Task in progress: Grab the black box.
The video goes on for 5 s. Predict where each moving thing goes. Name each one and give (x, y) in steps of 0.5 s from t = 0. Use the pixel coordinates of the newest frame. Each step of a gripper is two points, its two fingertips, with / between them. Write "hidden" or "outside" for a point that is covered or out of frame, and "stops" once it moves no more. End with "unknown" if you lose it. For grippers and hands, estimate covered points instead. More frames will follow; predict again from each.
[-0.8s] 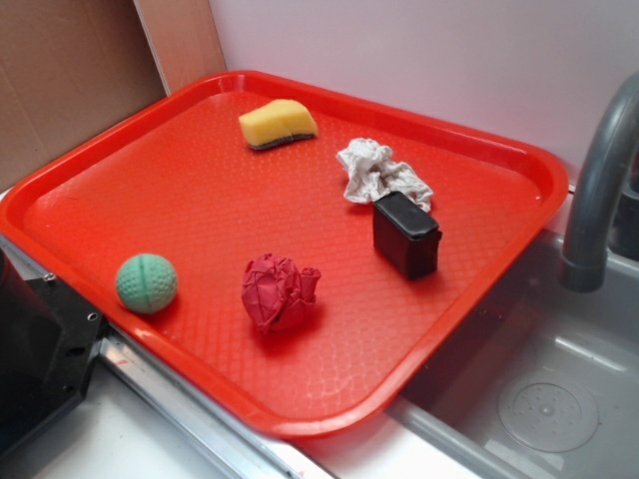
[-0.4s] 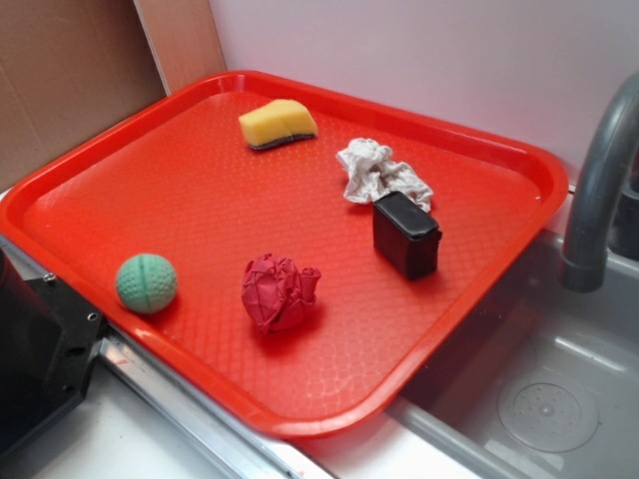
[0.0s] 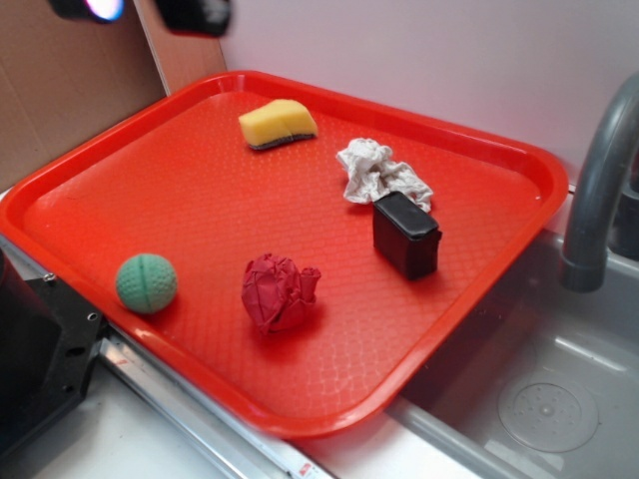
black box: (406, 236) (406, 236) (406, 236) (406, 236) (408, 236) (410, 237) (408, 241) (301, 170) (286, 207) (298, 215) (312, 222)
black robot gripper: (98, 18)/(186, 32) (263, 126)/(362, 123) (309, 188)/(405, 174) (316, 208)/(409, 190) (340, 234)/(435, 212) (365, 259)/(461, 237) (364, 257)/(458, 252) (260, 178)/(337, 174) (218, 160)/(293, 145) (244, 177)/(316, 175) (270, 199)/(339, 209)

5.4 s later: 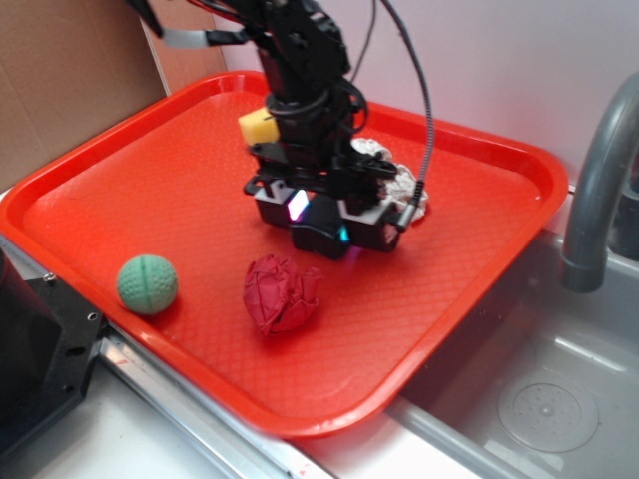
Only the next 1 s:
black box: (326, 226) (310, 200) (182, 47)
black robot gripper: (290, 222)/(359, 242) (282, 197)/(344, 216) (154, 50)/(210, 50)

